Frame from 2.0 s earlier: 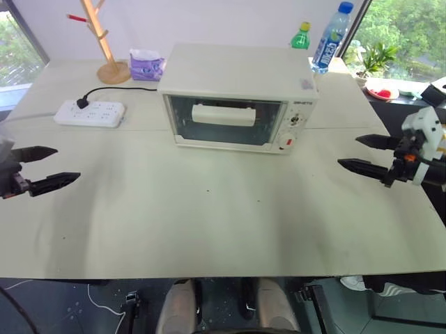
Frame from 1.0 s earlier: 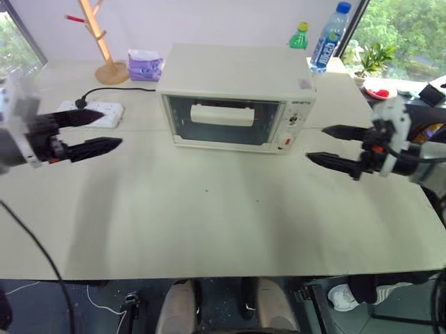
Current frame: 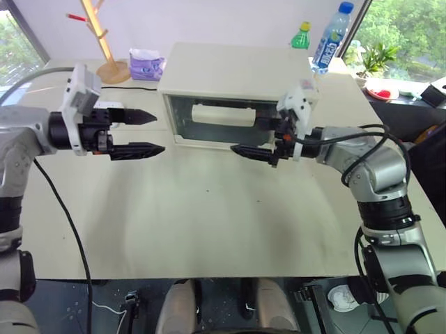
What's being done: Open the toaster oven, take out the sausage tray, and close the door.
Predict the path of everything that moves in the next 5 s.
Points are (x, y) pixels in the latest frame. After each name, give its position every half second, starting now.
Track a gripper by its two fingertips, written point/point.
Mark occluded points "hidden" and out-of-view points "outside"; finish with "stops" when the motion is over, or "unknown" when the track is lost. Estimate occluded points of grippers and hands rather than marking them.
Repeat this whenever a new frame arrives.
glass oven door with white handle: (224, 122) (222, 132) (221, 141) (222, 145) (223, 147) (221, 161) (220, 173) (220, 173) (220, 173) (215, 172) (215, 172)
left gripper: (157, 119)/(166, 149) (165, 109)/(174, 136) (180, 107)/(187, 129) (191, 120)/(194, 132) (195, 133)/(197, 138) (195, 150)/(197, 153) (197, 171)/(199, 174) (175, 141)/(181, 156) (162, 126)/(174, 145) (157, 126)/(172, 145) (158, 125)/(173, 144)
right gripper: (245, 121)/(230, 148) (240, 138)/(225, 165) (239, 153)/(224, 180) (239, 161)/(224, 187) (250, 163)/(234, 188) (291, 184)/(279, 213) (316, 154)/(300, 180) (286, 138)/(268, 165) (231, 133)/(211, 148) (210, 116)/(204, 134) (202, 117)/(201, 130)

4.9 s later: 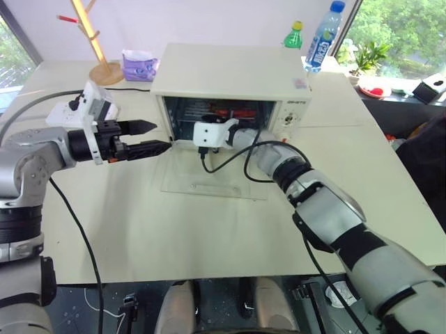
metal baking tray: (220, 108) (220, 108) (219, 109) (215, 119) (218, 122) (221, 126) (222, 138) (223, 155) (223, 166) (223, 161) (220, 161)
red sausage on a stick: (236, 113) (236, 113) (234, 113) (231, 127) (234, 132) (238, 136) (242, 145) (245, 158) (245, 166) (246, 163) (245, 161)
red sausage on a stick: hidden hidden hidden (237, 109) (240, 112) (244, 116) (242, 122) (238, 133) (235, 144) (237, 137) (236, 138)
left gripper: (157, 126)/(172, 145) (161, 123)/(175, 143) (174, 115)/(185, 134) (175, 106)/(186, 122) (174, 112)/(185, 128) (179, 114)/(189, 129) (173, 122)/(180, 136) (177, 145)/(177, 154) (190, 165)/(184, 170) (162, 158)/(158, 167) (184, 167)/(176, 180)
right gripper: (201, 117)/(201, 131) (203, 118)/(203, 124) (203, 119)/(203, 123) (197, 131)/(197, 134) (200, 136)/(201, 140) (204, 140)/(204, 144) (209, 154)/(211, 159) (213, 173)/(217, 178) (215, 184)/(220, 190) (217, 180)/(221, 185) (215, 179)/(220, 186)

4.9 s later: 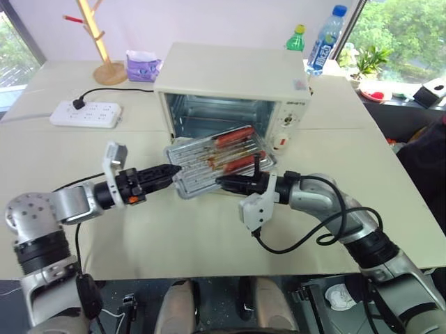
glass oven door with white handle: (214, 170) (214, 170) (214, 170) (215, 170) (217, 170) (219, 166) (223, 145) (226, 123) (229, 118) stops
metal baking tray: (220, 161) (220, 160) (219, 158) (196, 164) (147, 182) (107, 191) (116, 195) (125, 199) (162, 194) (204, 189) (236, 186)
red sausage on a stick: (245, 161) (247, 162) (249, 162) (230, 167) (184, 174) (148, 178) (159, 185) (169, 193) (199, 197) (233, 202) (258, 207)
red sausage on a stick: (234, 136) (241, 144) (248, 152) (231, 161) (183, 167) (146, 170) (157, 178) (168, 186) (201, 190) (236, 196) (262, 202)
left gripper: (182, 167)/(174, 180) (191, 167)/(186, 177) (200, 167)/(197, 173) (186, 175)/(183, 180) (144, 195)/(143, 200) (111, 206)/(111, 211) (117, 209)/(116, 213) (123, 211)/(122, 215) (155, 203)/(152, 207) (190, 196)/(188, 198) (217, 190)/(215, 193)
right gripper: (215, 180)/(220, 185) (216, 176)/(220, 188) (216, 173)/(220, 191) (232, 173)/(232, 198) (265, 177)/(261, 197) (282, 179)/(276, 197) (279, 178)/(275, 198) (277, 177)/(273, 199) (291, 185)/(284, 212) (306, 193)/(295, 220) (318, 199)/(303, 226)

